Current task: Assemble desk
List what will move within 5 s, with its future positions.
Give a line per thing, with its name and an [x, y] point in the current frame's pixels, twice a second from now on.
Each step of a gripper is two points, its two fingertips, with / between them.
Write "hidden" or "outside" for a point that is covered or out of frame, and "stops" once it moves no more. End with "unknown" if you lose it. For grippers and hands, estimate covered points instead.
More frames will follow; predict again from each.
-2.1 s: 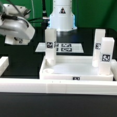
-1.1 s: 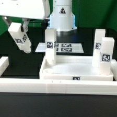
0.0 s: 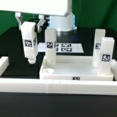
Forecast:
white desk leg: [30, 42] [45, 39] [46, 40] [44, 40] [43, 39] [46, 39] [45, 43] [46, 45] [46, 48] [47, 50] [47, 53]
gripper: [25, 30]/[35, 31] [40, 26]/[51, 27] [41, 27]/[52, 27] [41, 27]/[51, 27] [37, 26]/[48, 26] [41, 26]/[52, 26] [37, 28]/[48, 28] [42, 32]/[53, 32] [42, 35]/[52, 35] [42, 36]/[53, 37] [42, 40]/[53, 41]

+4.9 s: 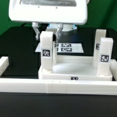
white desk leg: [47, 53] [46, 53] [45, 52] [46, 52] [46, 52] [46, 52] [46, 52] [45, 52] [44, 52] [42, 52] [41, 51]
white desk top with attached legs: [76, 69] [74, 69] [73, 69] [73, 69] [73, 69] [73, 69] [73, 69] [73, 69] [73, 69] [72, 69] [71, 69]
gripper: [42, 40]/[53, 40] [41, 40]/[51, 41] [40, 40]/[51, 41] [34, 39]/[57, 42] [34, 33]/[58, 35] [35, 33]/[59, 34] [33, 37]/[56, 37] [33, 39]/[56, 38] [38, 38]/[49, 38] [39, 38]/[48, 38] [39, 38]/[46, 39]

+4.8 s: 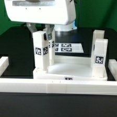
white desk leg: [41, 51] [41, 52] [41, 52] [41, 52] [41, 52] [41, 52] [41, 52] [41, 52] [39, 51] [39, 51] [38, 51]
white desk top with attached legs: [71, 69] [71, 69] [71, 69] [71, 69] [71, 69] [71, 69] [71, 69] [71, 69] [67, 69] stops
gripper: [38, 38]/[46, 39] [39, 37]/[45, 39] [41, 37]/[43, 40] [40, 37]/[44, 41] [35, 37]/[50, 40] [29, 38]/[51, 39] [27, 40]/[51, 40] [29, 41]/[49, 40] [33, 41]/[44, 40] [34, 40]/[44, 41] [34, 40]/[42, 42]

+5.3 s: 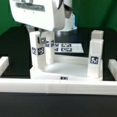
white desk leg: [38, 51] [40, 52] [41, 52] [43, 52] [43, 52] [43, 52] [43, 52] [43, 52] [41, 52] stops
white desk top with attached legs: [68, 69] [70, 69] [71, 69] [71, 69] [71, 69] [71, 69] [71, 69] [71, 69] [70, 69] stops
gripper: [35, 40]/[41, 42] [39, 40]/[40, 43] [41, 40]/[40, 43] [41, 39]/[42, 45] [37, 39]/[46, 45] [33, 40]/[51, 44] [33, 42]/[55, 44] [30, 43]/[53, 43] [36, 43]/[47, 43] [37, 42]/[46, 44] [37, 43]/[44, 45]

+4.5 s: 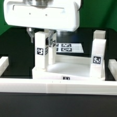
gripper: [37, 42]/[46, 44] [37, 43]/[44, 45] [39, 43]/[42, 45] [41, 43]/[41, 46] [41, 42]/[40, 48] [37, 42]/[44, 48] [31, 43]/[49, 47] [29, 44]/[51, 46] [28, 45]/[51, 45] [35, 45]/[45, 45] [35, 44]/[45, 45]

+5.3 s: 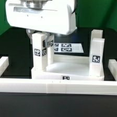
white desk leg: [40, 52] [41, 53] [42, 53] [43, 53] [44, 53] stops
white desk top with attached legs: [69, 68] [70, 68] [71, 68] stops
gripper: [36, 44]/[44, 46] [40, 44]/[44, 47] [41, 44]/[42, 47] [42, 44]/[42, 47] [39, 43]/[45, 49] [35, 43]/[49, 48] [34, 44]/[55, 47] [33, 45]/[56, 46] [38, 45]/[49, 45] [39, 45]/[48, 46] [40, 44]/[48, 47]

